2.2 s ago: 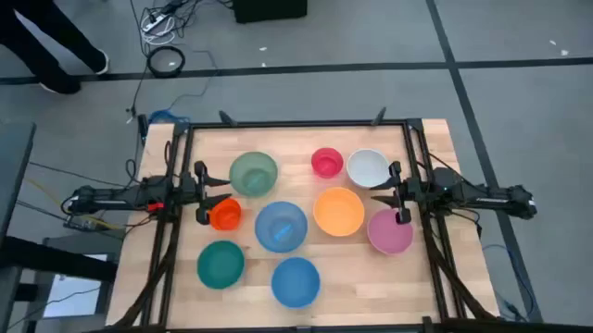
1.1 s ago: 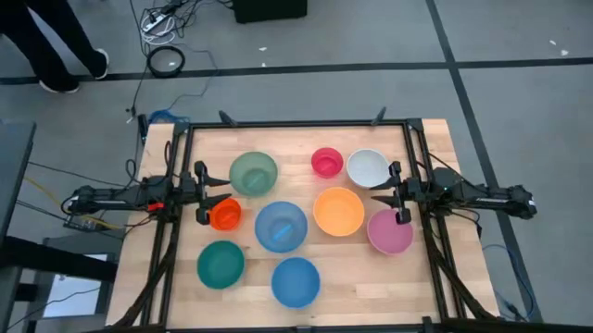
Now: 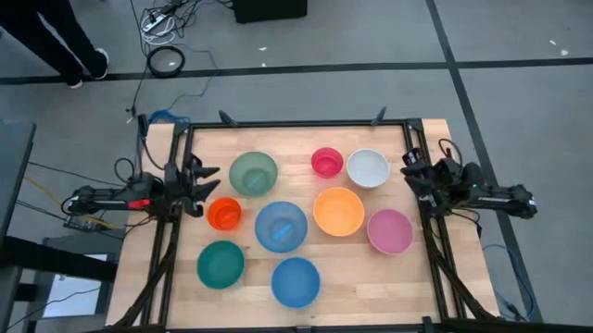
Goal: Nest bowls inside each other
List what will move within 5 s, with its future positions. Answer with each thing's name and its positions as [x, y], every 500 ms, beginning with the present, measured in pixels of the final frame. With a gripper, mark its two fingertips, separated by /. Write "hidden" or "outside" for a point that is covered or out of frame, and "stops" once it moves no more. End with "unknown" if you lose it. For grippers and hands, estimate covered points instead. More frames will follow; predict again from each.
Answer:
translucent blue bowl: [281, 227] [281, 227] [281, 227] [281, 227] [281, 227] [281, 227] [284, 228] [273, 210] [258, 185] [250, 170] [255, 172]
robot's left gripper: [219, 170]/[220, 181] [241, 172]/[244, 183] [263, 172]/[264, 185] [237, 174]/[238, 186] [227, 171]/[229, 183] [224, 169]/[227, 182] [224, 169]/[227, 181] [224, 168]/[227, 180] [230, 162]/[234, 174] [230, 149]/[234, 162] [228, 151]/[233, 164]
robot's right gripper: [405, 177]/[402, 170] [365, 172]/[365, 166] [327, 184]/[329, 180] [301, 202]/[304, 197] [297, 208]/[301, 202] [294, 210]/[297, 205] [295, 207]/[295, 207] [289, 196]/[289, 196] [272, 155]/[272, 155] [260, 151]/[260, 151] [273, 152]/[273, 152]

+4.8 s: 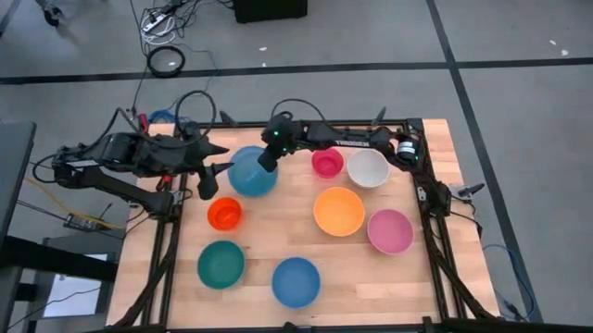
translucent blue bowl: [252, 171] [259, 174] [266, 177] stops
translucent green bowl: [253, 174] [260, 176] [266, 179] stops
light orange bowl: [338, 212] [338, 212] [338, 212] [338, 212] [338, 212] [338, 212] [338, 212] [338, 212] [333, 217] [302, 190] [280, 179]
robot's left gripper: [228, 151]/[233, 163] [228, 151]/[233, 164] [228, 151]/[233, 164] [223, 154]/[228, 166] [222, 162]/[226, 174] stops
robot's right gripper: [266, 150]/[266, 150] [281, 157]/[281, 157] [280, 154]/[282, 150] [313, 178]/[315, 171] [346, 197]/[351, 189] [355, 208]/[362, 200] [357, 210]/[365, 203] [356, 208]/[362, 204] [351, 204]/[351, 204] [315, 174]/[315, 174] [280, 156]/[280, 156]

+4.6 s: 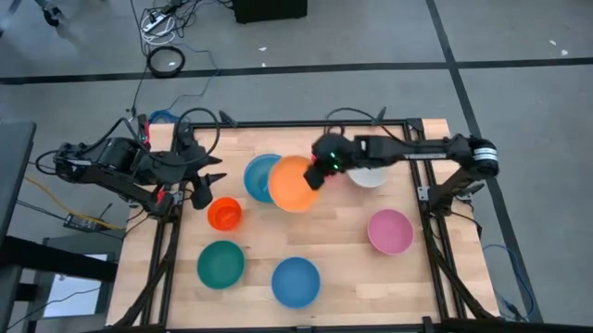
light orange bowl: [295, 183] [276, 178] [267, 175] [273, 175] stops
solid blue bowl: [296, 282] [296, 282] [296, 282] [296, 282] [296, 282] [296, 282] [296, 282] [296, 282] [294, 280] [289, 271] [283, 261]
robot's left gripper: [222, 161]/[226, 174] [222, 161]/[226, 173] [222, 161]/[226, 174] [222, 161]/[226, 174] [222, 161]/[226, 174] [220, 163]/[225, 175] [225, 176]/[228, 189] [224, 183]/[227, 196] stops
robot's right gripper: [307, 167]/[307, 167] [276, 158]/[276, 158] [282, 158]/[282, 158] [285, 160]/[286, 159] [291, 168]/[296, 162] [315, 212]/[317, 204] [308, 253]/[310, 246] [306, 267]/[308, 259] [305, 265]/[308, 257] [306, 260]/[306, 259] [294, 246]/[294, 246]

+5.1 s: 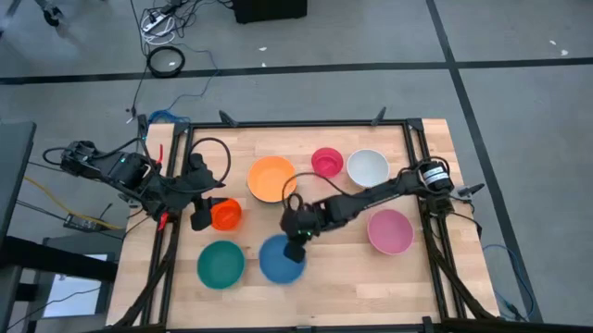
solid blue bowl: [282, 259] [280, 223] [278, 187] [276, 174] stops
robot's left gripper: [225, 186]/[227, 199] [222, 188]/[224, 200] [218, 187]/[220, 199] [218, 186]/[221, 198] [216, 192]/[218, 204] [203, 218]/[205, 229] [201, 242]/[202, 253] [202, 242]/[203, 254] [204, 243]/[207, 254] [207, 246]/[210, 256] [211, 253]/[212, 253]
robot's right gripper: [287, 238]/[287, 238] [267, 187]/[267, 187] [281, 157]/[281, 157] [284, 158]/[285, 156] [285, 168]/[288, 162] [307, 192]/[309, 185] [342, 217]/[346, 210] [349, 233]/[353, 226] stops

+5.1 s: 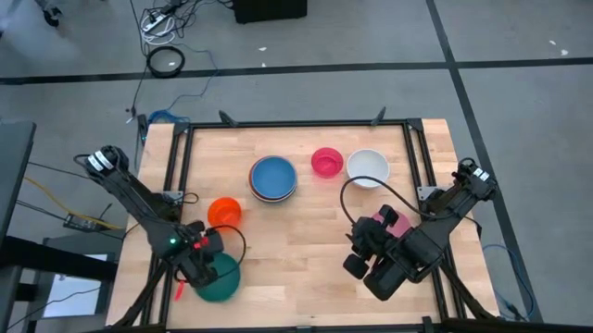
dark teal bowl: [217, 277] [242, 231] [262, 191] [269, 177] [273, 177] [271, 179] [265, 183] [267, 180] stops
robot's left gripper: [214, 255]/[214, 255] [242, 211]/[242, 211] [258, 164]/[258, 165] [268, 150]/[268, 151] [273, 159]/[273, 159] [260, 157]/[261, 160] [259, 162]/[260, 165] [261, 156]/[262, 160] [263, 160]/[264, 164] [262, 157]/[264, 166] [257, 157]/[259, 166]
robot's right gripper: [347, 235]/[352, 228] [345, 229]/[350, 222] [344, 226]/[349, 219] [343, 224]/[348, 218] [343, 222]/[347, 216] [343, 222]/[347, 216] [344, 222]/[348, 216] stops

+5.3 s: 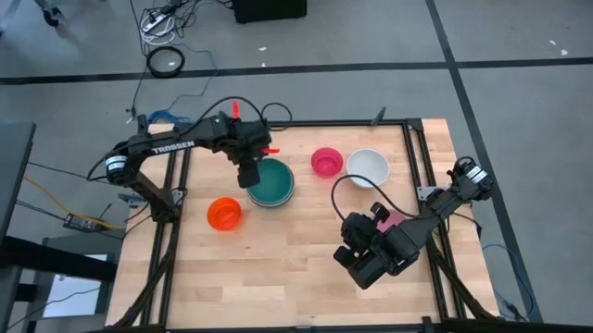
light pink bowl: [390, 231] [390, 231] [390, 231] [390, 231] [390, 231] [390, 232] [368, 226] [297, 190] [277, 175] [269, 179] [268, 181]
robot's left gripper: [251, 159]/[253, 169] [246, 164]/[248, 173] [232, 154]/[234, 164] [205, 163]/[204, 174] [228, 187]/[227, 196] [227, 186]/[227, 195] [226, 184]/[225, 194] stops
robot's right gripper: [343, 228]/[347, 223] [343, 228]/[347, 223] [358, 219]/[363, 214] [375, 233]/[380, 230] [366, 247]/[373, 242] [367, 248]/[374, 243] [356, 249]/[356, 248] [282, 203]/[282, 203] [265, 192]/[265, 192] [265, 199]/[266, 193] [270, 198]/[273, 187]

